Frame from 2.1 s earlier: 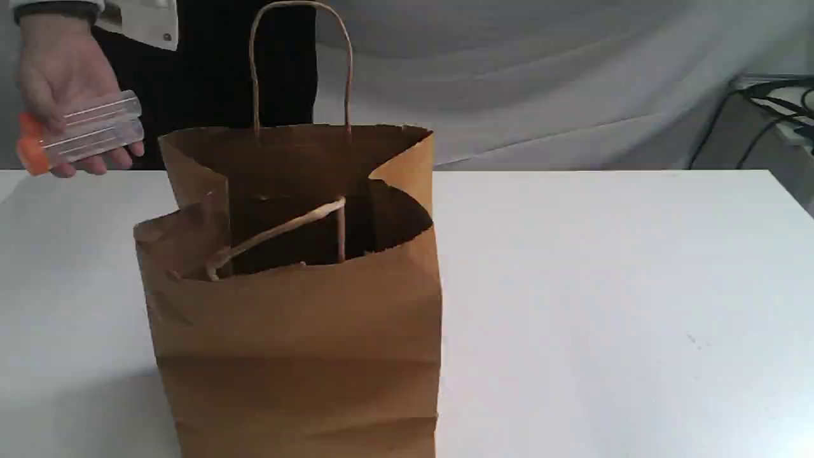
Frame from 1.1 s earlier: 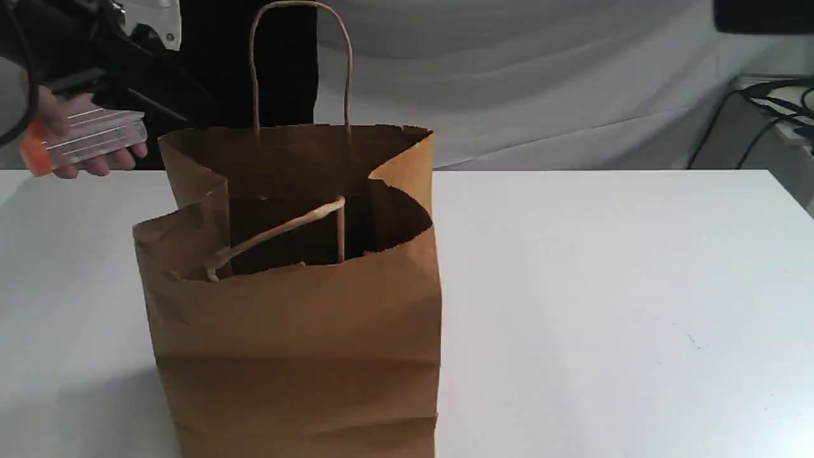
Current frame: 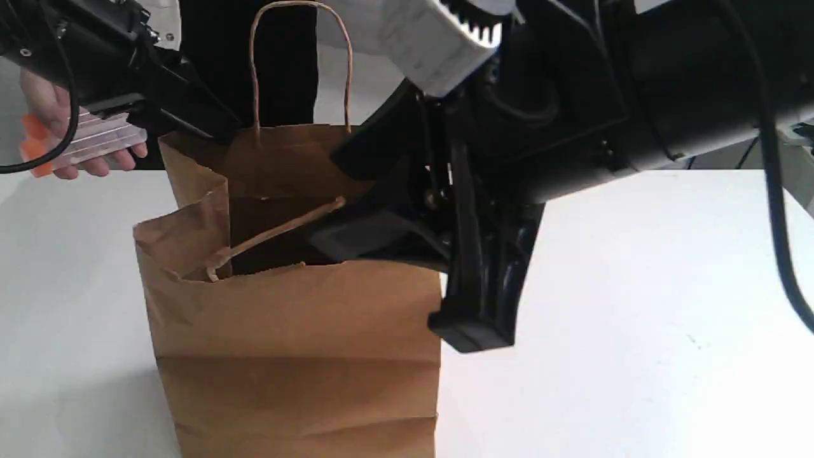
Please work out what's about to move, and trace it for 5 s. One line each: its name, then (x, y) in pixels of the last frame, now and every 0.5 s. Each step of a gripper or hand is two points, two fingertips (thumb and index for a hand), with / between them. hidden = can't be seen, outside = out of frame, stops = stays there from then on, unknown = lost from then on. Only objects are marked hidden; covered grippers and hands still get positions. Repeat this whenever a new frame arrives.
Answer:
brown paper bag: (296, 308) (296, 308) (301, 309) (321, 315) (359, 326) (364, 329) (368, 332) (356, 336) (355, 302) (336, 254) (330, 215)
clear tube with orange cap: (84, 145) (84, 142) (85, 141) (88, 140) (93, 139) (190, 91) (256, 62) (290, 130) hidden hidden hidden
clear tube with orange cap: (84, 120) (84, 117) (85, 115) (88, 114) (93, 112) (181, 68) (243, 32) (308, 88) hidden hidden hidden
left gripper: (232, 140)/(238, 127) (253, 155)/(260, 142) (263, 170)/(270, 157) (264, 179)/(271, 167) (262, 178)/(267, 169) (253, 197)/(258, 188) (256, 206)/(261, 197) (258, 206)/(263, 197) (248, 179)/(253, 170) (235, 126)/(240, 116) (235, 94)/(240, 82)
right gripper: (308, 238)/(332, 155) (303, 230)/(323, 176) (300, 218)/(313, 189) (301, 156)/(308, 142) (305, 25)/(310, 14) (309, 29)/(314, 17) (295, 31)/(300, 19) (275, 53)/(281, 42) (278, 9)/(284, 2) (302, 0)/(308, 0) (352, 10)/(356, 5)
hand on the left: (62, 134)/(67, 176) (64, 130)/(68, 173) (66, 129)/(69, 171) (68, 128)/(72, 170) (74, 126)/(79, 170) (156, 80)/(183, 123) (236, 52)/(256, 103) (245, 106)/(268, 152) (165, 107)/(192, 153) (77, 162)/(91, 180) (52, 170)/(68, 182)

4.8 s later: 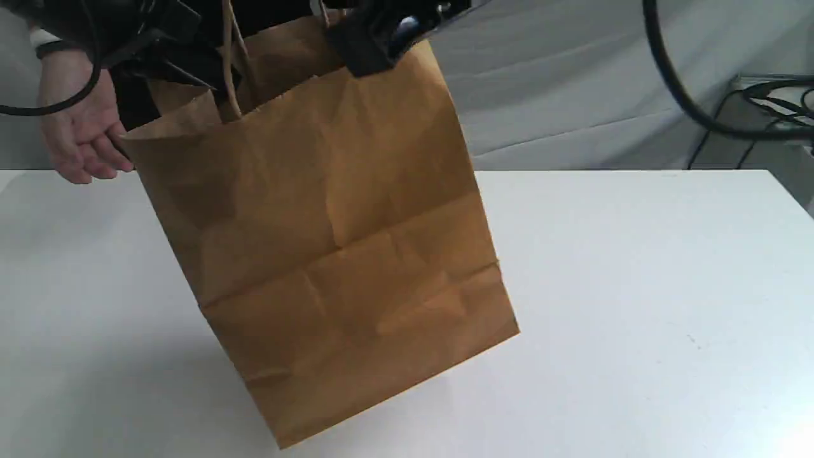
brown paper bag: (323, 220) (341, 207) (326, 239) (334, 250) (341, 260) (343, 266) (343, 267) (346, 271) (357, 293) (364, 305) (364, 305)
left gripper: (234, 95)/(239, 84) (235, 93)/(242, 80) (270, 118)/(277, 103) (277, 130)/(284, 116) (283, 143)/(290, 129) (291, 153)/(298, 138) (295, 146)/(303, 129) (270, 95)/(281, 78) (228, 49)/(238, 32) (202, 22)/(212, 4) outside
right gripper: (318, 0)/(323, 0) (403, 25)/(404, 13) (371, 125)/(374, 112) (381, 152)/(385, 139) (391, 180)/(395, 166) (393, 190)/(408, 169) (372, 191)/(428, 150) (378, 183)/(443, 131) (395, 210)/(458, 151) (415, 234)/(479, 164) (454, 247)/(514, 170)
hand on the left: (66, 169)/(84, 181) (31, 172)/(45, 183) (46, 117)/(64, 120) (51, 120)/(69, 123) (56, 123)/(74, 127) (64, 126)/(80, 129) outside (25, 135)/(47, 144) (52, 97)/(67, 106) (75, 81)/(85, 95) (87, 95)/(97, 118)
hand on the right: outside outside outside outside outside outside (432, 28)/(451, 39) (363, 62)/(374, 80) (335, 58)/(343, 75) (318, 56)/(325, 70) (317, 53)/(325, 64)

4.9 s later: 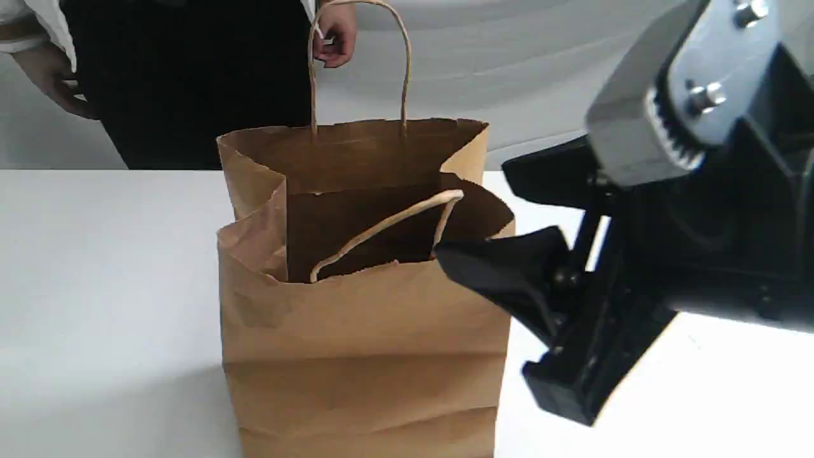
right gripper: (436, 251)/(502, 167) (523, 233)/(562, 182) (610, 215)/(621, 197) (608, 210)/(619, 192) (608, 210)/(619, 192) outside outside outside outside outside outside
hand on the left: (86, 94)/(97, 117) (90, 101)/(97, 120) (94, 107)/(97, 123) (98, 106)/(100, 121) (98, 104)/(100, 117) (92, 99)/(93, 112) (87, 93)/(87, 106) (81, 83)/(85, 96) (76, 73)/(82, 86) (70, 71)/(75, 86) (76, 87)/(66, 96)
hand on the right: (317, 55)/(326, 65) (317, 48)/(322, 59) (317, 42)/(319, 52) (318, 39)/(320, 50) (320, 31)/(324, 41) outside outside outside (309, 9)/(314, 18) outside outside

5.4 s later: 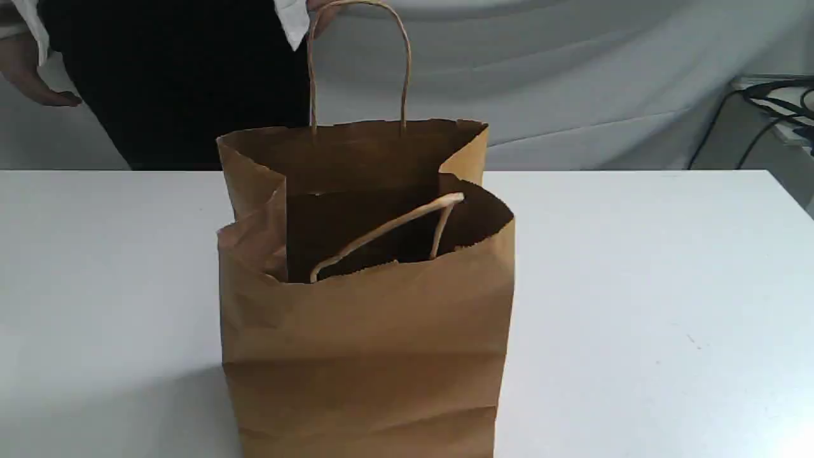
hand on the left: (80, 100)/(59, 104) (75, 89)/(60, 95) (74, 76)/(57, 85) (78, 78)/(56, 88) (83, 84)/(56, 95) (81, 86)/(54, 97) (79, 90)/(53, 101) (78, 91)/(54, 103) (83, 90)/(57, 102) (77, 91)/(53, 102) (68, 94)/(42, 103)
hand on the right: (312, 25)/(314, 37) (314, 25)/(314, 36) (316, 31)/(321, 40) (316, 36)/(322, 47) (315, 42)/(320, 55) (315, 41)/(320, 54) (315, 45)/(320, 58) (314, 47)/(319, 59) (315, 45)/(320, 57) (313, 44)/(317, 56) (314, 39)/(317, 51)

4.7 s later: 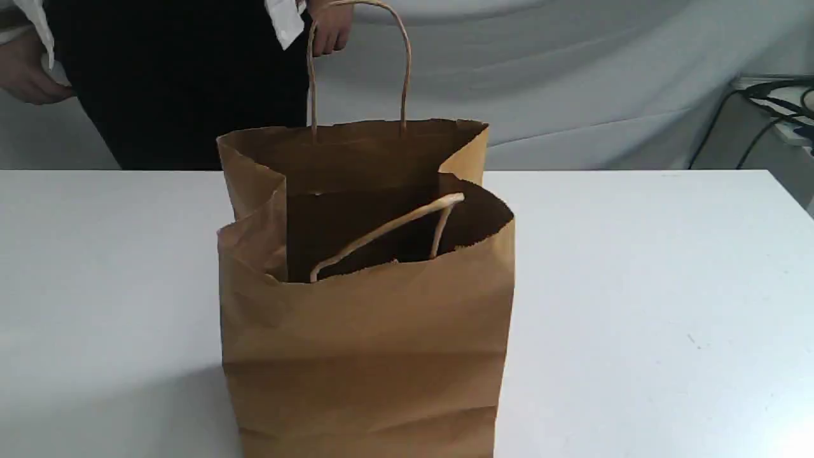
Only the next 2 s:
hand on the left: (74, 93)/(51, 103) (64, 94)/(37, 103) (63, 108)/(45, 121) (62, 121)/(53, 139) (61, 132)/(60, 154)
hand on the right: (312, 43)/(315, 56) (315, 36)/(318, 47) (343, 52)/(344, 64) (370, 69)/(371, 82) (392, 83)/(392, 95)

